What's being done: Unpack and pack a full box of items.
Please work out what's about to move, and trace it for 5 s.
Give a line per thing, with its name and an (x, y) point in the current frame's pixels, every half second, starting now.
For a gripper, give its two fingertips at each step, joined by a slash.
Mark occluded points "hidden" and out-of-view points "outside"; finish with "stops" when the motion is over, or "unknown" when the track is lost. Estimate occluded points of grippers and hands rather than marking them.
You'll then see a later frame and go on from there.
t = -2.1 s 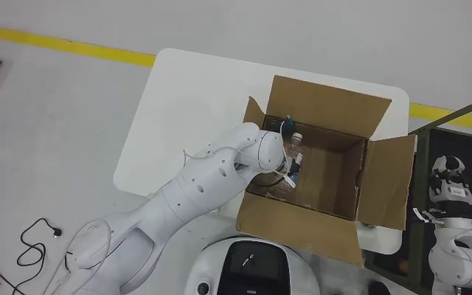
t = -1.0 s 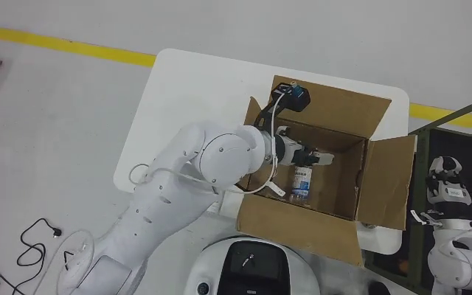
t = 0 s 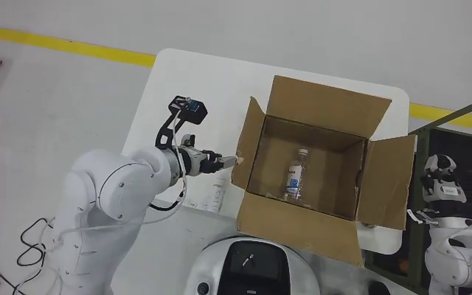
robot's left gripper: (191, 144)/(238, 162) (191, 144)/(238, 163) (176, 157)/(221, 181) (187, 189)/(226, 214) (190, 195)/(229, 216) (191, 198)/(230, 218) (195, 201)/(234, 223) (200, 198)/(239, 217) (200, 196)/(239, 212) (202, 197)/(241, 213) (205, 197)/(236, 209)

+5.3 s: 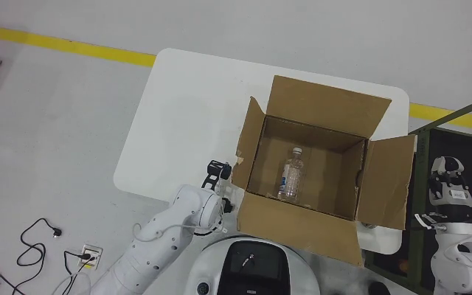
small white spray bottle: (217, 194) (218, 194) (220, 194) (220, 194) (217, 190) (192, 178) (189, 136) (233, 129) (287, 132) (293, 144) (297, 154)
robot's left gripper: (203, 196)/(237, 209) (208, 196)/(230, 204) (208, 196)/(231, 204) (210, 197)/(228, 203) (212, 196)/(223, 200) (191, 188)/(203, 190) (183, 143)/(197, 148) (220, 110)/(235, 121) (276, 139)/(287, 153) (287, 160)/(297, 172) (290, 161)/(300, 173)

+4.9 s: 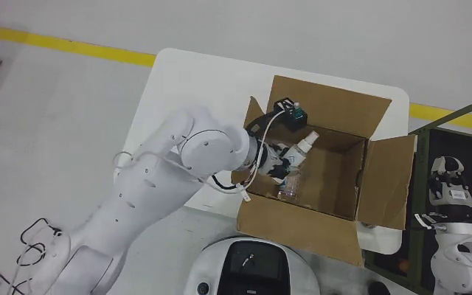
clear water bottle: (291, 176) (291, 176) (291, 176) (291, 176) (291, 176) (295, 176) (299, 177) (303, 178) (302, 177) stops
small white spray bottle: (297, 153) (295, 159) (293, 166) (295, 165) (296, 162) (284, 165) (272, 168) (260, 171) stops
robot's left gripper: (287, 160)/(297, 172) (289, 164)/(300, 172) (285, 171)/(297, 177) (288, 172)/(300, 178) (290, 169)/(303, 173) (287, 172)/(300, 175) (283, 172)/(297, 175) (267, 161)/(312, 170) (268, 132)/(312, 155) (258, 125)/(302, 154) (252, 122)/(296, 149)
robot's right gripper: (439, 156)/(439, 156) (439, 156)/(439, 156) (439, 156)/(439, 156) (439, 156)/(439, 156) (439, 156)/(439, 156) (439, 156)/(439, 156) (439, 156)/(439, 156) (439, 156)/(439, 156) (440, 154)/(440, 154) (432, 168)/(432, 168) (427, 173)/(427, 173)

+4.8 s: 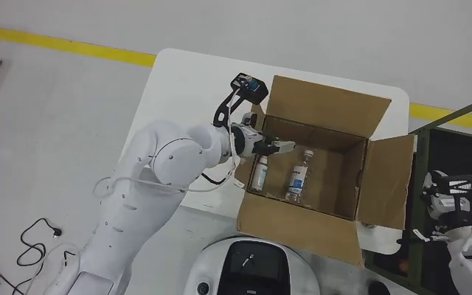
round metal flange: (369, 221) (369, 221) (369, 221) (369, 221) (369, 221) (369, 221) (369, 221) (369, 221) (369, 221) (369, 221) (389, 209)
robot's right gripper: (427, 173)/(427, 173) (424, 186)/(424, 186) (399, 214)/(399, 213) (392, 214)/(392, 214) (379, 219)/(383, 218) (371, 222)/(385, 216) (366, 224)/(382, 216) (365, 224)/(382, 216) (363, 223)/(378, 215) (365, 222)/(374, 217) (379, 212)/(387, 209)

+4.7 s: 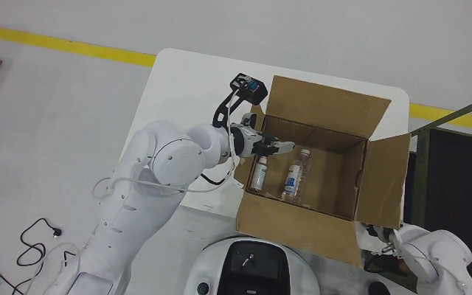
round metal flange: (369, 221) (402, 201) (449, 164) (417, 160) (384, 155) (352, 150) (335, 160) (318, 170) (314, 174) stops
robot's left gripper: (252, 122)/(296, 149) (252, 122)/(296, 149) (252, 122)/(296, 149) (252, 122)/(296, 149) (248, 117)/(292, 145) (226, 104)/(273, 129) stops
robot's right gripper: (367, 221)/(374, 217) (399, 200)/(408, 198) (446, 165)/(460, 162) (408, 147)/(419, 142) (394, 143)/(406, 138) (347, 154)/(355, 148) (318, 163)/(325, 157) (318, 169)/(324, 164) (313, 172)/(320, 168) (305, 176)/(332, 157) (353, 126)/(354, 126)

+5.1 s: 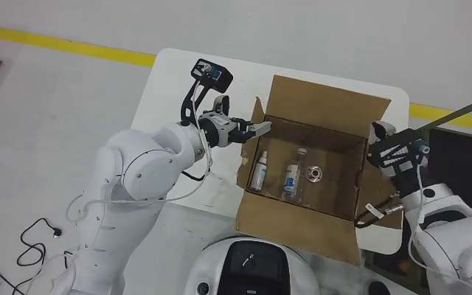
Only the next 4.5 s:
robot's left gripper: (226, 104)/(273, 129) (226, 104)/(273, 129) (226, 104)/(273, 129) (196, 106)/(241, 128) (239, 135)/(239, 136) (268, 144)/(269, 144) (275, 144)/(275, 145) (287, 154)/(287, 154) (294, 162)/(294, 163) (289, 164)/(289, 164)
robot's right gripper: (369, 124)/(369, 124) (461, 133)/(461, 133) (454, 136)/(455, 136) (448, 158)/(448, 158) (407, 166)/(407, 166) (369, 169)/(369, 169) (344, 171)/(345, 171) (373, 159)/(374, 159) (419, 152)/(419, 152) (416, 153)/(417, 153)

